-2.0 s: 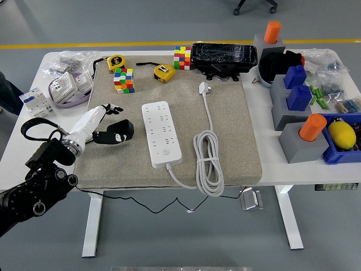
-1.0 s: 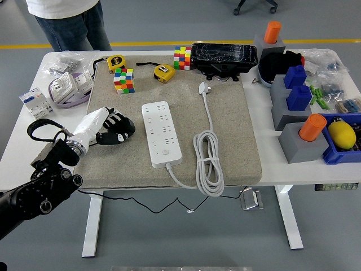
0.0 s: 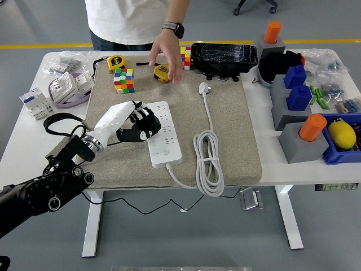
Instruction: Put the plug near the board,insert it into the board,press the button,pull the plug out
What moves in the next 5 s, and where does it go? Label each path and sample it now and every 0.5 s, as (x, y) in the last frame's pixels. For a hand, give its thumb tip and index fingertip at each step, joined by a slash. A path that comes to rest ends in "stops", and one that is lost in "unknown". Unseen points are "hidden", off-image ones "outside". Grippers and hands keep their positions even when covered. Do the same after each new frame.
black power adapter plug: (147, 126) (142, 129) (141, 129) (140, 131) (140, 132) (140, 132) (140, 131) (143, 130) stops
left robot hand: (152, 133)/(153, 114) (147, 135)/(148, 116) (145, 135)/(147, 118) (144, 139)/(146, 117) (152, 131)/(145, 106) (149, 140)/(136, 120) (156, 144)/(142, 128) (159, 142)/(147, 125) (168, 139)/(155, 121) (177, 139)/(164, 119) (184, 140)/(173, 120)
human hand with watch on the right: (151, 64)/(170, 78) (159, 98)/(174, 119) (162, 104)/(175, 127) stops
human hand on the left: outside outside (70, 3)/(63, 9) (69, 4)/(62, 9) (69, 5)/(63, 9) (72, 6)/(66, 10) (74, 7)/(69, 11) (78, 8)/(74, 12) stops

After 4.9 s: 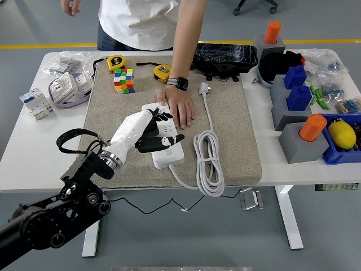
left robot hand: (184, 137)/(172, 116) (185, 155)/(178, 136) (177, 169)/(178, 151) (168, 171)/(171, 152) (166, 171)/(171, 153) (167, 170)/(172, 152) (165, 169)/(170, 152) (166, 168)/(170, 151) (180, 146)/(178, 133) (169, 126)/(164, 123) (159, 119)/(154, 116)
human hand on the left: (78, 11)/(74, 15) (73, 8)/(69, 13) (74, 10)/(70, 15) (81, 15)/(77, 19) (80, 16)/(76, 20) (80, 17)/(75, 21) (79, 18)/(74, 21) (80, 18)/(76, 21) (81, 23)/(77, 26) (72, 42)/(67, 46) (73, 51)/(64, 54)

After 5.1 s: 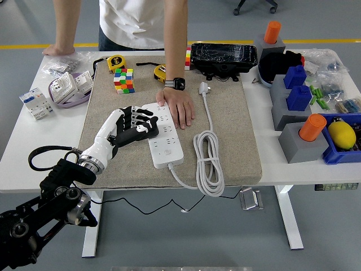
black power adapter plug: (144, 129) (144, 129) (144, 129) (144, 129) (144, 129) (144, 129) (144, 129) (144, 129) (144, 129) (146, 123) (127, 119)
left robot hand: (157, 118)/(153, 114) (171, 142)/(169, 128) (164, 168)/(169, 146) (164, 173)/(169, 150) (163, 176)/(168, 152) (169, 154)/(170, 132) (167, 122)/(161, 105) (162, 134)/(156, 107) (151, 136)/(148, 117) (153, 132)/(151, 112) (135, 125)/(130, 106)
human hand with watch on the right: (161, 105)/(176, 127) (160, 105)/(176, 127) (160, 105)/(176, 127) (160, 105)/(176, 127) (160, 105)/(176, 127) (160, 105)/(176, 127) (160, 105)/(176, 127) (161, 105)/(175, 126) (160, 105)/(171, 121) stops

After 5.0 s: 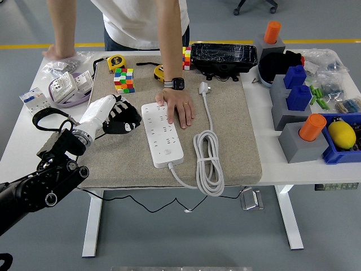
black power adapter plug: (127, 119) (120, 129) stops
left robot hand: (135, 125)/(130, 106) (127, 134)/(125, 116) (133, 127)/(124, 101) (123, 99)/(111, 84) (99, 87)/(90, 78) (90, 81)/(80, 72) (83, 77)/(74, 68) (80, 81)/(71, 73) (80, 83)/(72, 74) (82, 85)/(74, 76) (84, 87)/(75, 78)
human hand with watch on the right: (160, 105)/(170, 123) (161, 106)/(171, 124) (124, 44)/(131, 51) (41, 39)/(46, 41) outside outside outside outside outside outside outside

